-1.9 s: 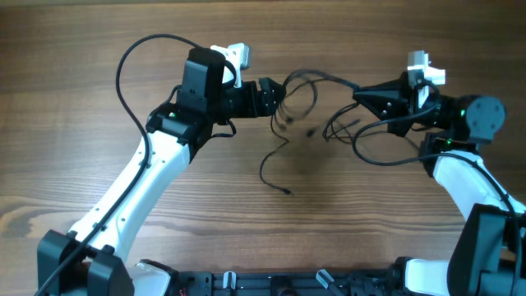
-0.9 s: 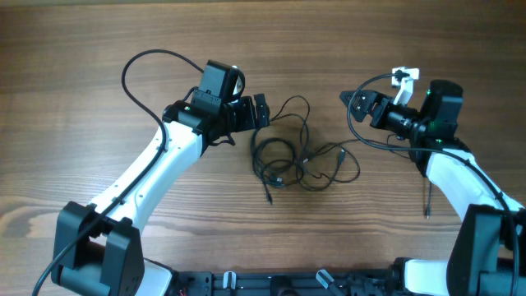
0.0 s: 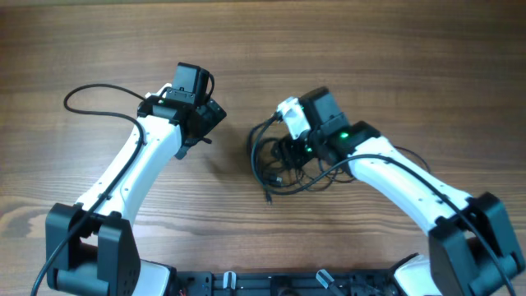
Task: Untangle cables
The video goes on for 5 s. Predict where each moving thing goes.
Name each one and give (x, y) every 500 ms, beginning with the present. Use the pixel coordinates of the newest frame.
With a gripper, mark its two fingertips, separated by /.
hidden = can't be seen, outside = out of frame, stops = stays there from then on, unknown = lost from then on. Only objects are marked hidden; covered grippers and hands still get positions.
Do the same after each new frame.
long thin black cable: (330, 151) (330, 148) (328, 143) stops
thick black cable: (284, 156) (280, 143) (279, 139) stops
shorter thin black cable: (298, 161) (292, 147) (297, 116) (421, 90) (487, 132) (512, 162) (504, 164) (501, 171) stops
robot's left gripper: (183, 143)/(213, 116) (220, 140)/(255, 127) (249, 157)/(256, 155) (250, 156)/(256, 154) (250, 155)/(259, 153) (240, 133)/(261, 128) (212, 105)/(253, 95) (187, 118)/(231, 107) (109, 176)/(153, 149) (107, 190)/(150, 162) (107, 190)/(150, 162)
robot's right gripper: (273, 153)/(290, 141) (258, 122)/(259, 122) (287, 87)/(287, 87) outside outside outside outside outside (316, 55)/(347, 49) (260, 79)/(290, 72) (260, 104)/(291, 105)

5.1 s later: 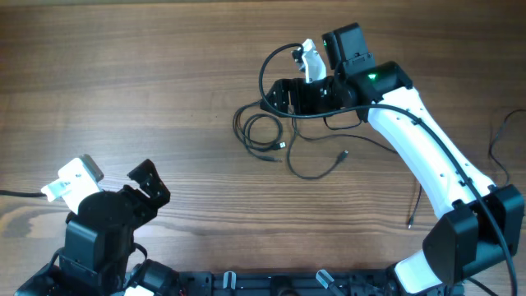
long thin black cable: (325, 141) (325, 141) (325, 141) (325, 141) (325, 143) (304, 143) (282, 135) (280, 125) (281, 121) stops
thick black cable: (278, 138) (278, 138) (278, 138) (278, 138) (278, 139) (254, 119) (251, 63) (249, 44) hidden hidden (451, 32)
robot's right gripper: (262, 105)/(294, 106) (269, 80)/(305, 83) (269, 92)/(297, 86) (266, 113)/(289, 100) (275, 108)/(277, 107) (259, 90)/(259, 90) (256, 26)/(256, 25) outside outside outside outside

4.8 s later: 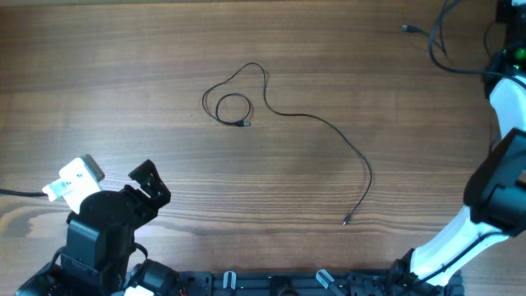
thick black cable: (450, 29) (452, 37) (476, 51) (487, 60) (482, 50) stops
robot's right gripper: outside (507, 40)/(507, 40) outside outside (492, 28)/outside outside (342, 23)/(364, 33) (264, 85)/(296, 78) (238, 104)/(272, 101) (255, 105)/(268, 105) (235, 106)/(269, 101)

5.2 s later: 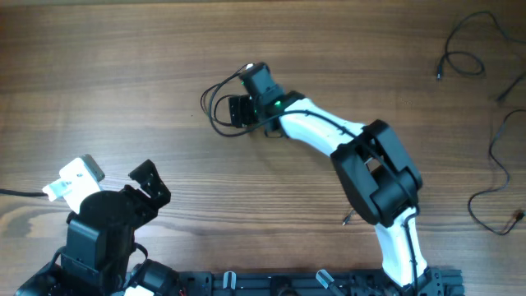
long thin black cable: (279, 120) (278, 121) (279, 124) (315, 127) (332, 136) (327, 136) (311, 141) stops
robot's right gripper: (233, 108)/(267, 102) (244, 109)/(254, 106) (253, 107)/(254, 107) (299, 52)/(300, 52) (348, 105)/(349, 105) (298, 94)/(314, 90) (341, 137)/(383, 143) (342, 150)/(380, 172) (338, 143)/(381, 166) (348, 180)/(386, 204) (334, 193)/(365, 220)

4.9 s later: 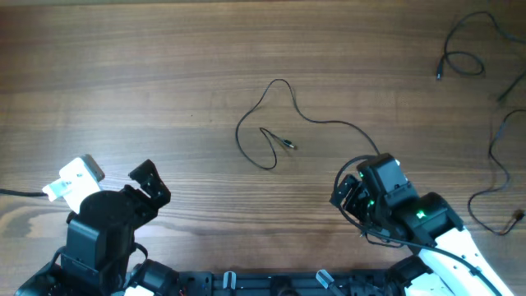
long thin black cable: (311, 141) (311, 141) (311, 141) (311, 142) (311, 143) (311, 143) (311, 143) (311, 143) (311, 143) (311, 143) (299, 130)
robot's right gripper: (335, 193)/(368, 219) (334, 196)/(364, 225) (336, 207)/(366, 236) (345, 196)/(375, 224) (353, 206)/(361, 214) (346, 198)/(346, 198) (288, 136)/(288, 136) (274, 111)/(278, 111) (364, 156)/(396, 183) (358, 200)/(387, 229) (351, 193)/(352, 194)

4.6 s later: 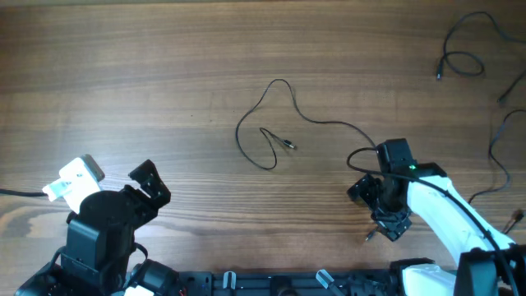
long thin black cable: (311, 143) (295, 127) (279, 111) (261, 113) (243, 118) stops
robot's right gripper: (354, 200)/(382, 230) (348, 188)/(349, 188) (319, 115)/(319, 115) (263, 123)/(263, 123) (253, 129)/(286, 115) (263, 131)/(298, 118) (241, 153)/(269, 158) (261, 118)/(297, 117) (283, 97)/(319, 88) (283, 78)/(321, 67) (254, 118)/(291, 119)

